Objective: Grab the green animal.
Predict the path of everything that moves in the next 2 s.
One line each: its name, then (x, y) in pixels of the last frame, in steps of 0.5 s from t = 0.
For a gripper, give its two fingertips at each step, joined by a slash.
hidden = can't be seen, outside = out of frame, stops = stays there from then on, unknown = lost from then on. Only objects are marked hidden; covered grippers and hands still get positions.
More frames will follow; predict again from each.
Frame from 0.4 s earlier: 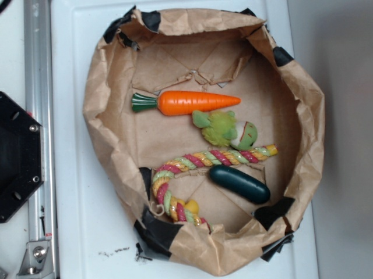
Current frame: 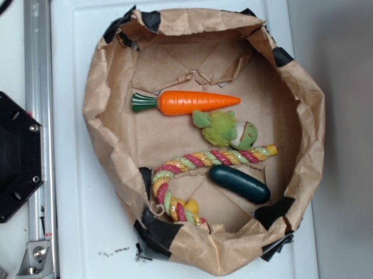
black robot gripper: outside (166, 90)/(153, 133) (228, 99)/(217, 141) (231, 107)/(220, 144) (238, 102)/(229, 134)

